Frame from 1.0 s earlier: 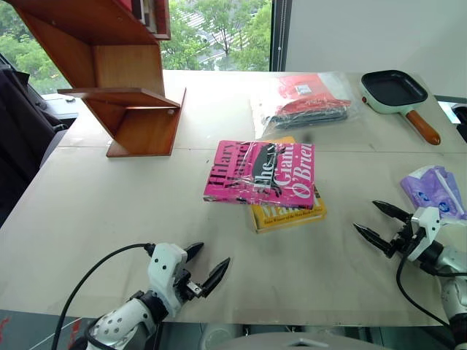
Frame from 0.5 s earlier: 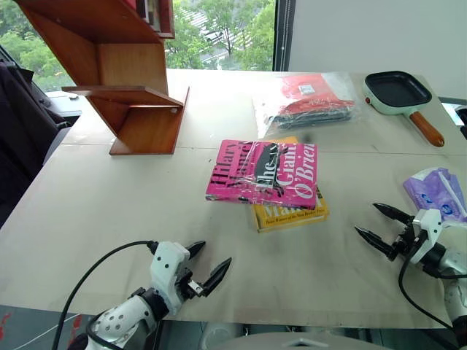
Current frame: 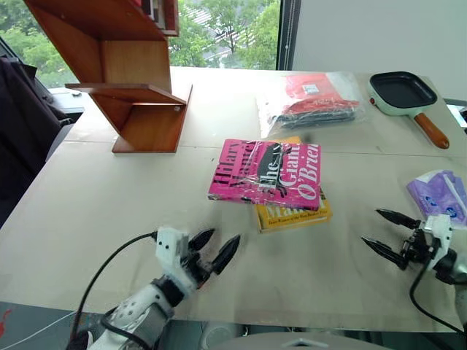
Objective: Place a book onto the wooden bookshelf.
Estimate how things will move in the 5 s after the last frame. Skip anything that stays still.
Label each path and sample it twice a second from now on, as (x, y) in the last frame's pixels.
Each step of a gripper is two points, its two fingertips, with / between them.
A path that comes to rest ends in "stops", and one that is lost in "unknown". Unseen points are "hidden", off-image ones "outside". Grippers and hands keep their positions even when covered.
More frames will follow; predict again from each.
pink book: (266, 173) (266, 173) (268, 172) (269, 163) (269, 159) (266, 155) (265, 155) (270, 155) (276, 152) (247, 136) (181, 89)
left gripper: (215, 229)/(240, 235) (246, 200)/(250, 195) (256, 208)/(258, 189) (261, 194)/(262, 172) (261, 187)/(261, 167) (259, 180)/(261, 163) (251, 186)/(251, 169) (256, 169)/(257, 153) (258, 168)/(260, 155) (229, 155)/(232, 142) (172, 113)/(172, 96)
right gripper: (376, 210)/(361, 237) (414, 221)/(404, 259) (413, 212)/(399, 251) (415, 212)/(400, 251) (417, 214)/(401, 253) (413, 214)/(397, 252) (414, 214)/(397, 251) (409, 213)/(392, 250) (406, 211)/(389, 248) (405, 198)/(388, 233) (390, 180)/(377, 216)

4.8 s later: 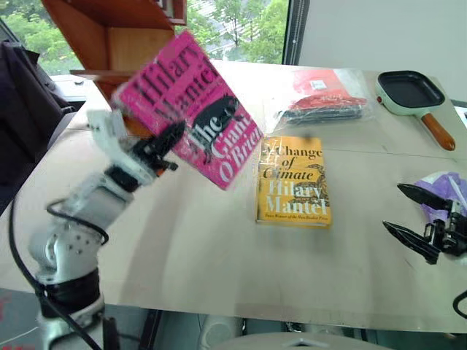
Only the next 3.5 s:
pink book: (190, 109) (168, 57) (147, 41) (138, 67) (136, 71) (134, 70) (136, 67) (137, 66)
left gripper: (183, 136)/(185, 122) (155, 78)/(152, 57) (134, 56)/(130, 33) (131, 78)/(130, 59) (133, 81)/(133, 62) (133, 84)/(130, 52) (134, 76)/(117, 31) (149, 58)/(109, 15)
right gripper: (397, 185)/(382, 222) (379, 172)/(369, 208) (371, 153)/(363, 188) (376, 129)/(368, 164) (377, 117)/(368, 149) (374, 118)/(365, 149) (376, 124)/(368, 154) (380, 125)/(372, 156)

